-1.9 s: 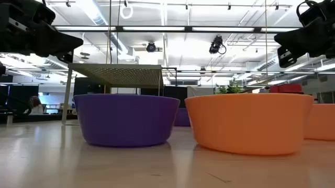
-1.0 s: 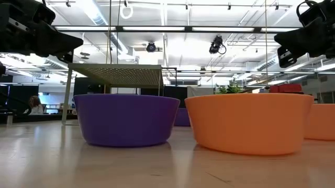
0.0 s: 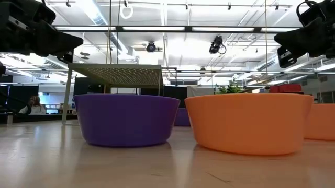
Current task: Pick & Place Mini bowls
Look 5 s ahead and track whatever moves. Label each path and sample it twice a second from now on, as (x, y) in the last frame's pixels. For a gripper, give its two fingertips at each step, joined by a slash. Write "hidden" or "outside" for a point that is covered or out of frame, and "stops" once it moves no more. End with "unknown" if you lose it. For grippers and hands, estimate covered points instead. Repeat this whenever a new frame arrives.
purple bowl: (127, 120) (127, 120) (127, 120) (127, 120) (127, 120) (129, 119) (126, 47) (121, 27) (118, 51) hidden hidden
robot's left gripper: (82, 43)/(81, 42) (78, 16)/(78, 16) (81, 14)/(79, 12) (84, 58)/(61, 48) (105, 98)/(78, 103) (98, 103)/(97, 103) (93, 38)/(93, 38) (122, 13)/(122, 13) (123, 48)/(123, 48) (122, 63)/(122, 63) (124, 63)/(125, 63)

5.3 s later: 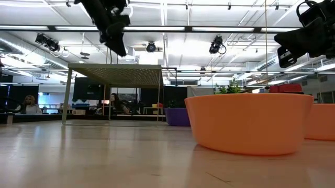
orange bowl: (249, 124) (249, 124) (249, 124) (249, 124) (249, 124) (249, 124) (249, 124) (248, 124) (231, 101) (179, 46) (152, 43)
robot's left gripper: (123, 54)/(125, 54) (108, 8)/(108, 3) (102, 13)/(98, 9) (84, 34)/(80, 31) (84, 38)/(80, 35) (83, 39)/(80, 36) (83, 40)/(79, 37) (85, 40)/(81, 38) (82, 39)/(78, 36) (84, 39)/(80, 36) (84, 39)/(81, 36)
robot's right gripper: (277, 38)/(275, 39) (277, 38)/(275, 39) (277, 35)/(275, 37) outside outside (293, 48)/(267, 57) (322, 88)/(282, 90) (316, 101)/(293, 100) (305, 101)/(303, 101) (181, 3)/(181, 3) (156, 36)/(156, 36)

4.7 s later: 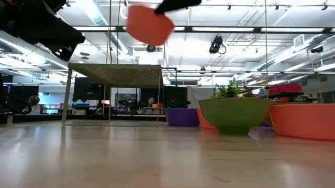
orange bowl: (150, 25) (153, 54) (152, 72) stops
green bowl: (235, 115) (235, 115) (235, 115) (235, 115) (235, 115) (235, 115) (235, 115) (234, 115) (233, 115) (233, 115) (226, 113)
robot's left gripper: (83, 39)/(80, 36) (87, 40)/(84, 37) stops
robot's right gripper: (157, 15)/(157, 15) (152, 46)/(152, 46) (151, 66)/(151, 66) (148, 63)/(148, 63) (169, 34)/(168, 36) (237, 38)/(234, 40) (249, 81)/(236, 84) (241, 100)/(233, 99) (241, 102)/(237, 101) (244, 103)/(236, 101) (240, 105)/(236, 104)

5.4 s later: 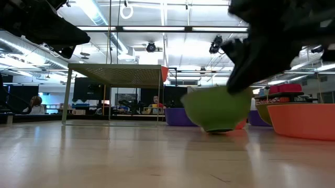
green bowl: (217, 109) (149, 6) (135, 33) (127, 52) (126, 57) (125, 57) stops
robot's right gripper: (231, 89)/(231, 89) outside (130, 15)/(130, 15) (127, 39)/(127, 39) (127, 47)/(127, 47) (126, 47)/(126, 47) (125, 51)/(124, 50) (133, 29)/(132, 28) (203, 24)/(196, 29) (294, 76)/(288, 79) (232, 73)/(228, 76)

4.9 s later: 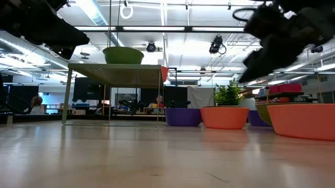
orange bowl: (225, 118) (225, 118) (222, 115) (198, 73) (165, 21) (160, 36) (156, 52) (153, 64) (154, 68) (154, 70) (154, 72)
robot's right gripper: (243, 78)/(239, 81) (225, 99)/(223, 99) (226, 114)/(225, 113) (199, 62)/(199, 62) (155, 11)/(155, 11) (151, 44)/(151, 44) (149, 54)/(149, 54) (150, 57)/(150, 57) (150, 61)/(150, 61) (151, 61)/(151, 61) (159, 43)/(159, 45)

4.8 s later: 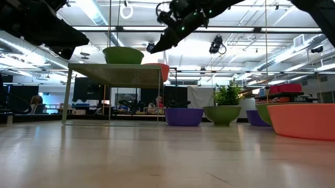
purple bowl: hidden hidden hidden hidden hidden hidden (331, 56) (204, 41) (177, 45) (163, 43) (149, 41)
robot's left gripper: (88, 41)/(85, 38) (87, 41)/(84, 38) (88, 40)/(85, 38) (102, 26)/(100, 25) (104, 25)/(101, 24) (102, 24)/(99, 22) (114, 19)/(111, 17) (153, 28)/(140, 18) (154, 34)/(134, 16) (144, 24)/(127, 10) outside
robot's right gripper: (149, 52)/(150, 52) (188, 40)/(187, 43) (268, 35)/(267, 36) outside outside outside outside (246, 20)/(245, 20) (217, 37)/(216, 37) (200, 30)/(200, 30) outside

